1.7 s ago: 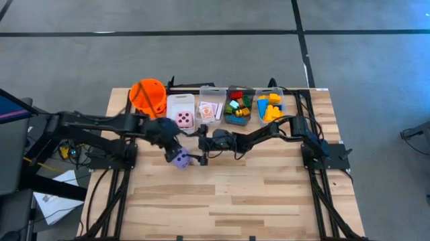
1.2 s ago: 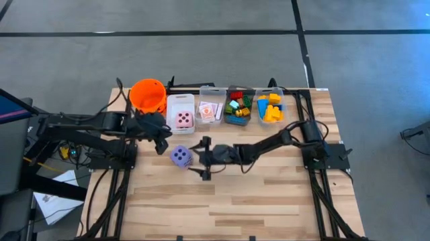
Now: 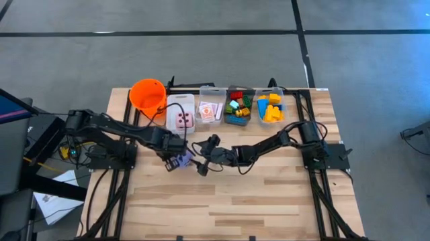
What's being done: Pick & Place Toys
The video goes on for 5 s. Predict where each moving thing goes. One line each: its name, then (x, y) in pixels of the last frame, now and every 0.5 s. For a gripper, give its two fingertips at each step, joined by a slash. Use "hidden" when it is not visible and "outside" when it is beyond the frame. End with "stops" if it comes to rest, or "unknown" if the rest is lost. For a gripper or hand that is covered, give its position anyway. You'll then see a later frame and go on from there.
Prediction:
purple foam die: (181, 157) (184, 157) (186, 157) (188, 157) (190, 156) stops
robot's left gripper: (167, 154)/(167, 154) (171, 154)/(171, 154) (170, 161)/(170, 161) (171, 157)/(171, 157) (182, 166)/(182, 166) (180, 166)/(180, 166) (178, 159)/(178, 159) (180, 149)/(180, 149) (168, 154)/(168, 154) (179, 160)/(179, 160) (180, 157)/(180, 157)
robot's right gripper: (190, 158)/(197, 142) (190, 157)/(199, 142) (190, 164)/(199, 148) (194, 170)/(203, 155) (196, 169)/(206, 153) (201, 159)/(208, 144) (200, 160)/(207, 145) (199, 166)/(204, 149) (205, 170)/(208, 153) (205, 168)/(209, 152) (203, 165)/(208, 150)

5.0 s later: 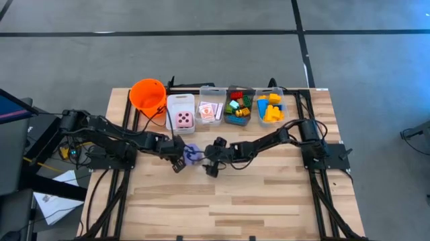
purple foam die: (191, 153) (195, 152) (198, 150) (201, 148) (199, 146) (197, 143) (196, 141) (194, 139) (193, 137) stops
robot's left gripper: (180, 157)/(180, 157) (185, 151)/(185, 151) (190, 145)/(190, 145) (190, 146)/(190, 146) (194, 146)/(194, 146) (194, 146)/(194, 146) (196, 143)/(196, 143) (194, 139)/(194, 139) (192, 137)/(192, 137) (193, 137)/(193, 137) (194, 134)/(194, 134)
robot's right gripper: (203, 165)/(208, 150) (202, 165)/(207, 150) (202, 161)/(207, 145) (202, 158)/(208, 143) (199, 156)/(207, 142) (200, 154)/(209, 140) (190, 147)/(201, 134) (185, 143)/(196, 129) stops

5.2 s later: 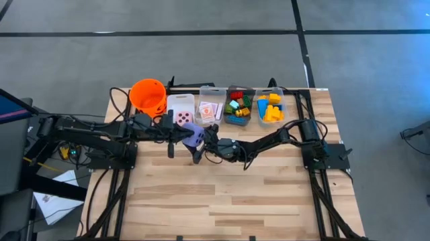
purple foam die: (193, 134) (190, 121) (188, 106) (186, 100) (184, 100) (182, 101) (183, 104) stops
robot's left gripper: (195, 133)/(195, 133) (183, 113)/(183, 113) (167, 109)/(167, 109) (169, 113)/(169, 113) (169, 113)/(169, 113) (169, 113)/(169, 113) (170, 115)/(170, 115) (166, 120)/(166, 120) (164, 125)/(164, 125) (164, 132)/(164, 132) (161, 140)/(161, 140)
robot's right gripper: (183, 141)/(193, 127) (184, 136)/(194, 123) (181, 110)/(193, 99) (182, 108)/(193, 96) (185, 109)/(194, 96) (185, 108)/(194, 96) (180, 122)/(188, 108) (200, 152)/(207, 133) (244, 158)/(252, 140) (248, 161)/(248, 143) (247, 155)/(250, 139)

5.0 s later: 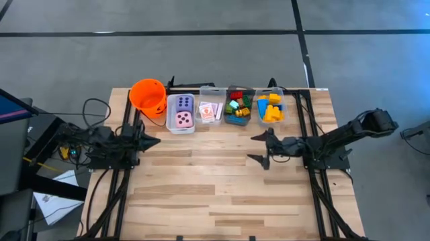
robot's left gripper: (161, 140)/(161, 140) (168, 148)/(168, 148) stops
robot's right gripper: (247, 155)/(250, 139) (242, 157)/(243, 141) (236, 156)/(238, 141) (253, 149)/(253, 133) (261, 144)/(261, 128) (267, 147)/(267, 130) (272, 160)/(268, 141) stops

